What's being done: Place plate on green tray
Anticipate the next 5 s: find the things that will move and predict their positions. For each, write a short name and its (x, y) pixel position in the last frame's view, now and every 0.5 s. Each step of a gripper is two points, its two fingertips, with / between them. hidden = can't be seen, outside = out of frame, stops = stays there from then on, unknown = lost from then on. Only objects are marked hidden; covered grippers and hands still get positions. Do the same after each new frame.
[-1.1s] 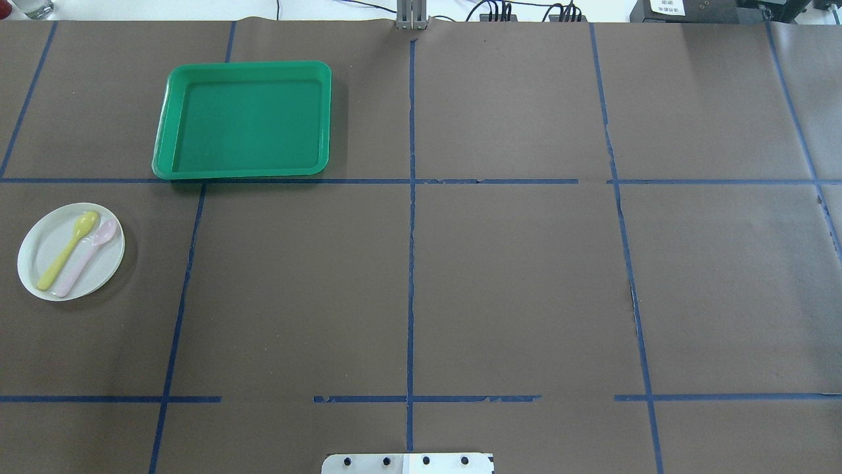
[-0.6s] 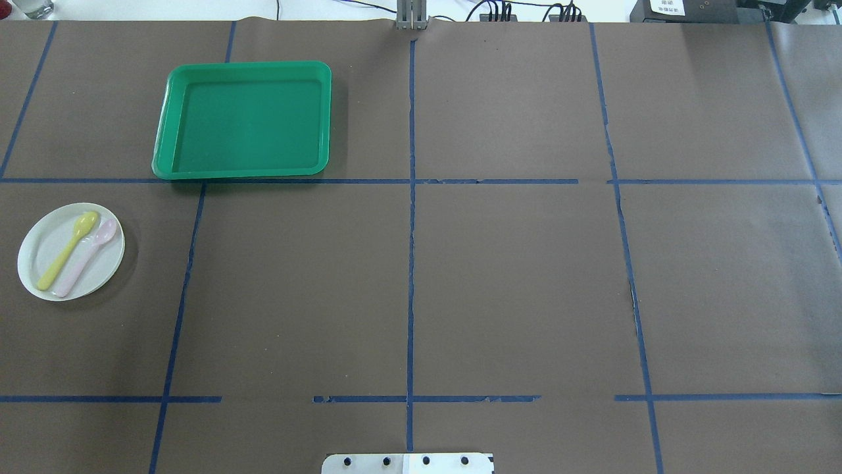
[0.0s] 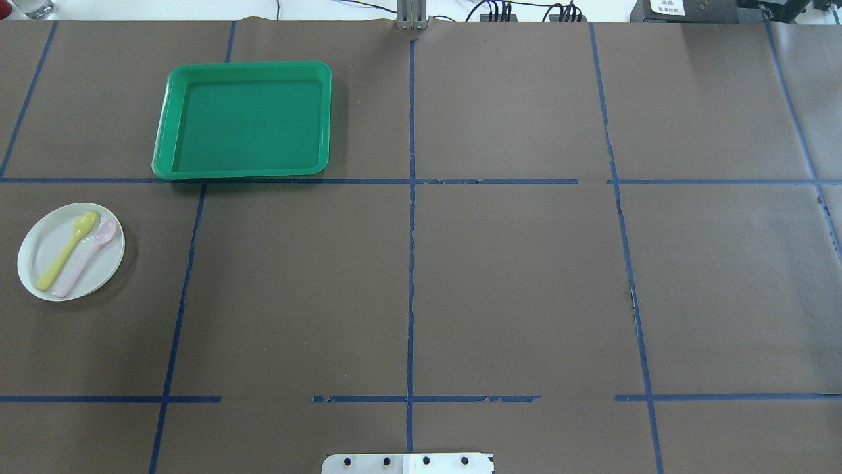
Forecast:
white plate with yellow and pink utensils: (71, 252) (71, 252) (71, 252) (71, 252) (71, 252) (72, 249) (73, 246) (77, 251) (80, 241) (110, 192) (169, 126)
black robot gripper: outside outside (18, 216)/(14, 222) (36, 222)/(31, 228) (46, 231)/(42, 237) (44, 234)/(41, 241) (38, 235)/(36, 242) (36, 241)/(33, 248) (37, 233)/(35, 239) (67, 190)/(65, 196) (124, 134)/(121, 140)

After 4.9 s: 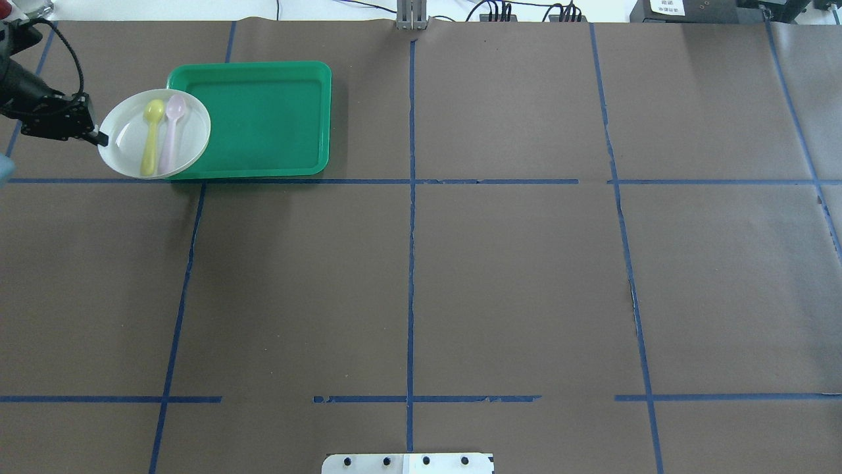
white plate with yellow and pink utensils: (154, 134) (204, 111) (241, 113) (251, 118) stops
black robot gripper: (108, 138)/(105, 145) (162, 126)/(160, 131) (203, 133)/(200, 138) (213, 133)/(207, 142) (207, 108)/(170, 137) (147, 104)/(130, 121) (104, 101)/(101, 109) outside outside outside outside

